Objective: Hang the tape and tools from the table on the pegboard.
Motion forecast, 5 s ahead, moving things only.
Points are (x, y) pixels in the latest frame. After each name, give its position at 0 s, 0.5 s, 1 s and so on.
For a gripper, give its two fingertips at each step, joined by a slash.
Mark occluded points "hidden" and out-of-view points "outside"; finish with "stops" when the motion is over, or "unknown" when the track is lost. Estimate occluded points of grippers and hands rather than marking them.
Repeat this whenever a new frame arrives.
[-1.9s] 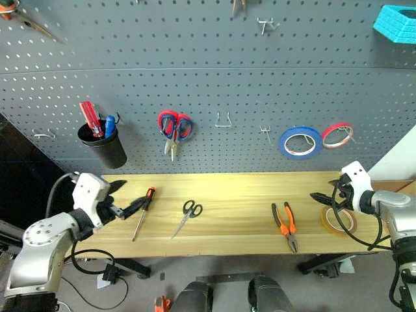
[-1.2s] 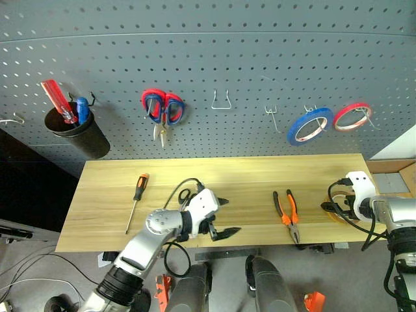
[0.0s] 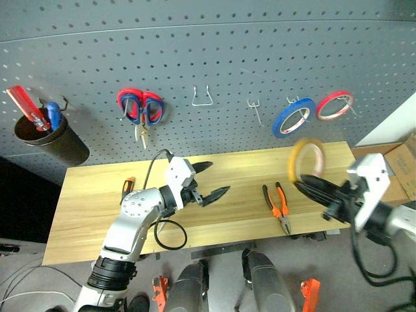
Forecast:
yellow tape roll: (307, 162) (274, 132) (258, 126) (253, 122) (258, 121) (254, 121) (255, 122) (259, 122) (263, 122) stops
orange and black pliers: (278, 207) (280, 210) (280, 210) (277, 208) (279, 209) (278, 209) (272, 197) (243, 142) (214, 86) (202, 52) (209, 84)
black-handled scissors: (172, 211) (176, 212) (176, 211) hidden hidden hidden hidden hidden hidden (181, 205) (181, 205)
left gripper: (213, 163)/(230, 187) (203, 157)/(222, 179) (199, 155)/(219, 177) (199, 171)/(217, 192) (208, 193)/(223, 217) (208, 191)/(224, 216) (204, 187)/(221, 211) (189, 169)/(212, 190) (174, 151)/(204, 168) (164, 141)/(197, 156) (162, 138)/(196, 154)
right gripper: (294, 183)/(301, 175) (257, 151)/(264, 145) (242, 143)/(248, 136) (258, 207)/(273, 196) (276, 206)/(290, 195) (271, 211)/(286, 202) (265, 201)/(277, 197) (236, 152)/(249, 150) (207, 104)/(222, 103) (194, 73)/(212, 70) (202, 103)/(222, 80)

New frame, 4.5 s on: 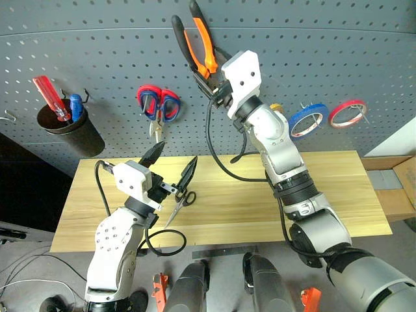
orange and black pliers: (202, 52) (209, 84) (219, 85) (220, 89) (220, 90) (220, 90) (218, 90) (223, 90) (228, 90) stops
black-handled scissors: (181, 205) (181, 205) (181, 204) (182, 205) (183, 204) (180, 204) (176, 205) (168, 173) (154, 148) (150, 128) (161, 123)
left gripper: (164, 141)/(197, 156) (162, 138)/(196, 154) (157, 136)/(190, 150) (159, 177)/(186, 187) (162, 204)/(190, 210) (164, 210)/(184, 213) (168, 210)/(177, 213) (164, 178)/(169, 180) (150, 154)/(157, 157) (146, 136)/(153, 139) (159, 132)/(164, 135)
right gripper: (194, 73)/(212, 70) (202, 103)/(222, 80) (199, 102)/(233, 82) (233, 180)/(246, 151) (223, 214)/(232, 183) (222, 218)/(231, 187) (227, 212)/(237, 183) (224, 199)/(235, 170) (218, 195)/(228, 167) stops

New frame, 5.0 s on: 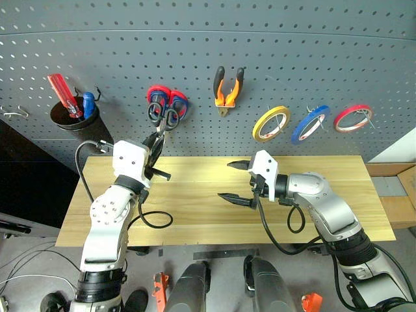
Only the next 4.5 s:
yellow tape roll: (271, 123) (266, 123) (268, 123) (266, 124) (262, 125) (266, 126) stops
orange and black pliers: (227, 91) (220, 92) (224, 92) (222, 92) (216, 94) (224, 95) stops
orange and black screwdriver: hidden hidden (136, 197) (135, 198) (138, 202) (110, 104) (52, 48) (55, 75) (76, 111) (90, 114)
left gripper: (159, 132)/(164, 135) (144, 133)/(167, 135) (112, 190)/(138, 192) (129, 192)/(152, 193) (135, 193)/(143, 194) (108, 106)/(118, 109) (47, 47)/(60, 47) (38, 68)/(58, 69) (57, 109)/(88, 113) (87, 131)/(121, 138)
right gripper: (217, 194)/(227, 164) (215, 191)/(226, 162) (202, 203)/(213, 174) (194, 217)/(203, 187) (197, 214)/(206, 185) (179, 200)/(185, 162) (160, 159)/(174, 118) (164, 164)/(176, 124) (179, 180)/(188, 143) (202, 202)/(206, 168)

